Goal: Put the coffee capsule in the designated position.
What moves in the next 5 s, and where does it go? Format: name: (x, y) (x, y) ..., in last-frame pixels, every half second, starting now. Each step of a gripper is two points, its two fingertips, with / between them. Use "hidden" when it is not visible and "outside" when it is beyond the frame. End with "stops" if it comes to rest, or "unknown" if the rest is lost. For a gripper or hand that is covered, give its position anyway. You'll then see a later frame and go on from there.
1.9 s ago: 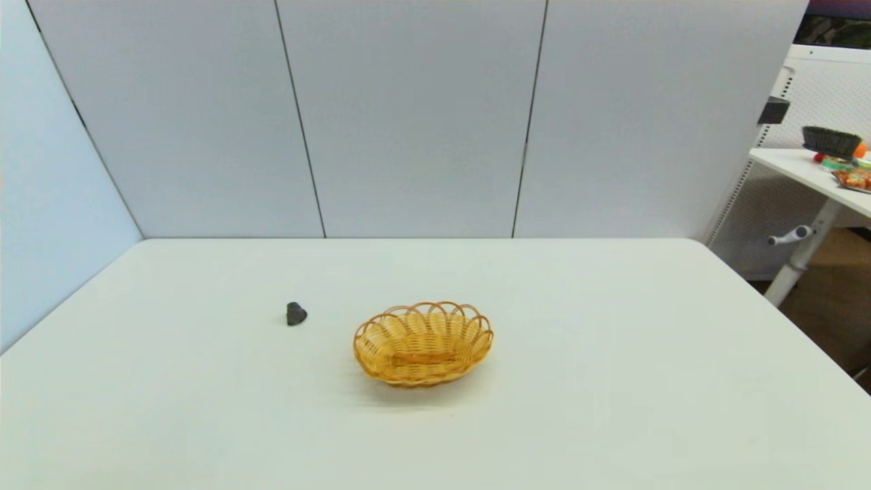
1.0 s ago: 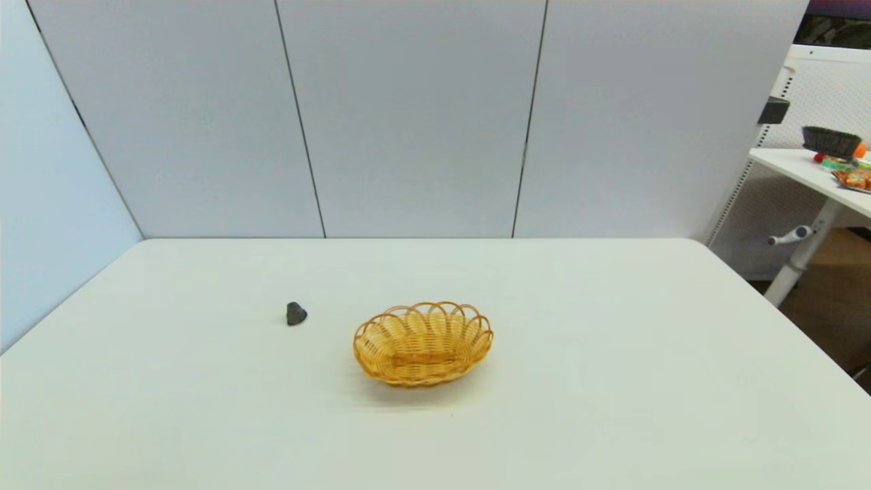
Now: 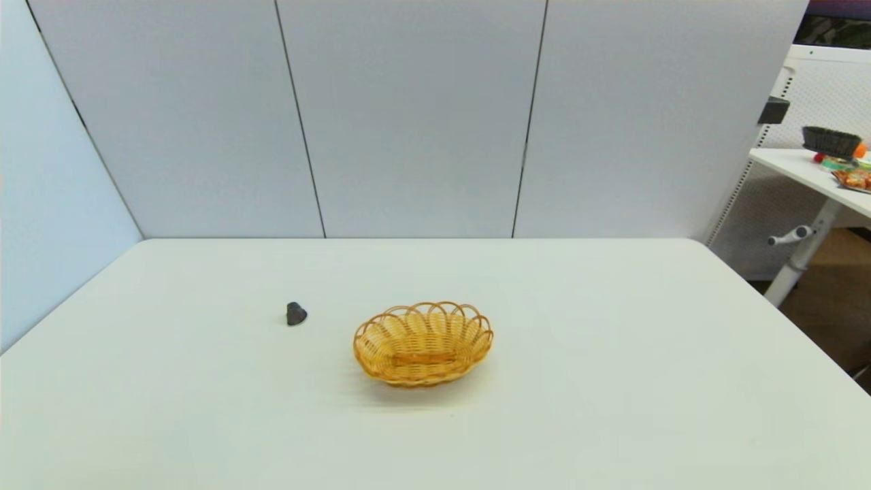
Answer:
robot's left gripper: outside outside (43, 441)/(135, 460) (136, 378)/(210, 396) (217, 337)/(280, 352) (242, 317)/(304, 326) (257, 295)/(322, 299) (265, 311)/(328, 312) (260, 318)/(323, 307) stops

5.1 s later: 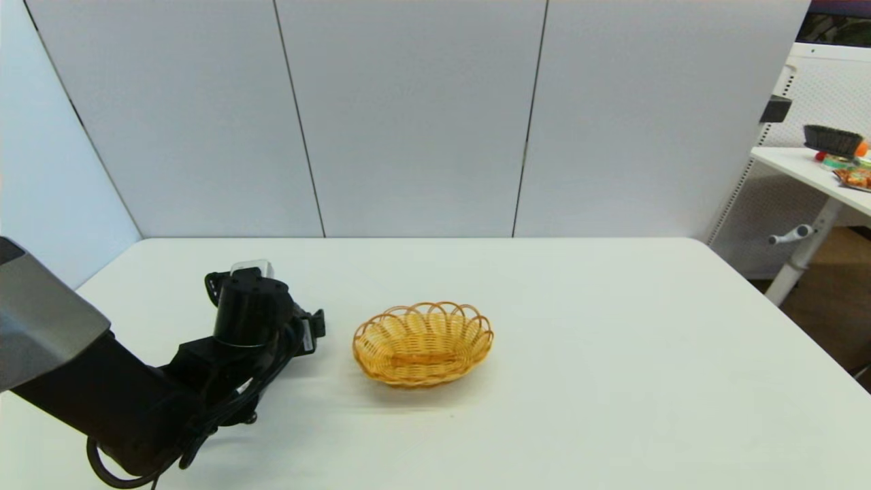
robot's left gripper: (260, 323)/(323, 314) (252, 326)/(316, 316) (252, 327)/(316, 319) (255, 329)/(318, 321) (254, 328)/(317, 319) (250, 322)/(313, 312) (251, 321)/(313, 311) (253, 323)/(315, 313) (262, 322)/(305, 315) (279, 319)/(289, 317) (276, 310)/(287, 308)

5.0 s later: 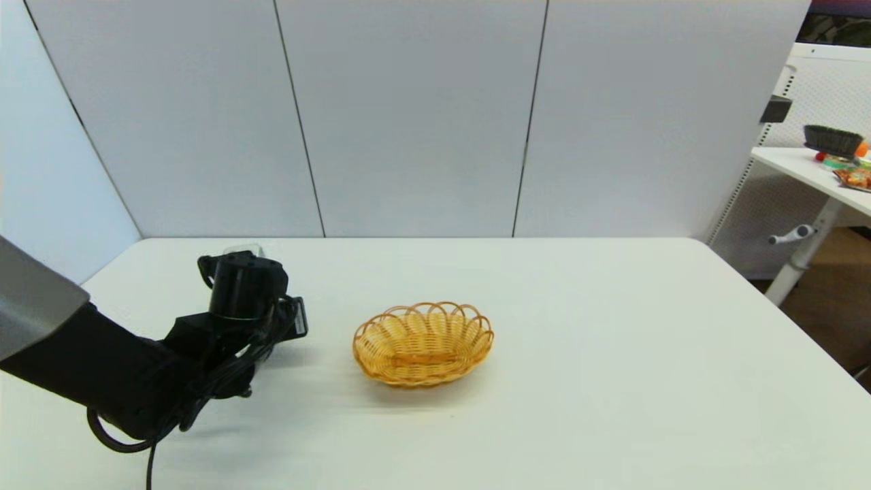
small dark coffee capsule: hidden hidden (384, 249) (523, 271) hidden hidden hidden hidden hidden (491, 325) (491, 325)
robot's left gripper: (276, 310)/(287, 308) (278, 274)/(291, 273) (376, 235)/(390, 240) (521, 265)/(535, 273) (601, 314)/(614, 323) (568, 312)/(579, 320) (534, 289)/(544, 296) (516, 284)/(541, 302) (500, 275)/(546, 309) (427, 241)/(496, 297) (149, 267)/(223, 329)

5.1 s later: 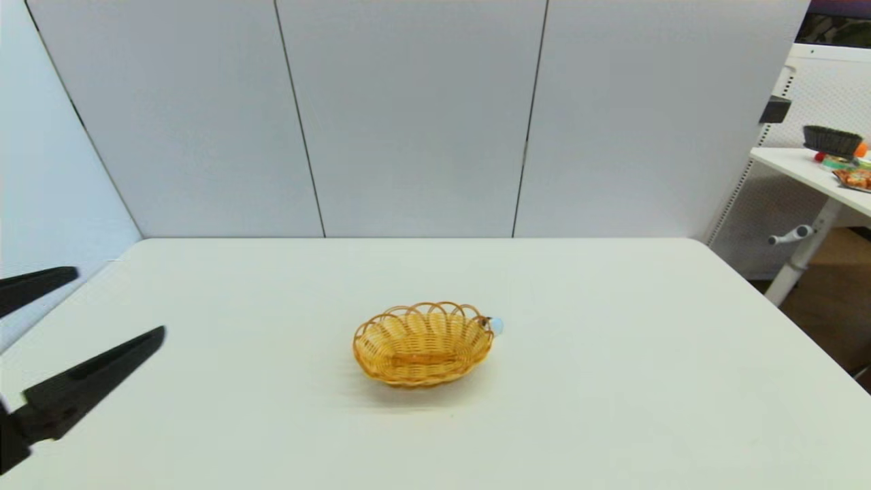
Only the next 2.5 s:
robot's left gripper: (105, 274)/(184, 333) outside/(39, 436) outside outside outside outside

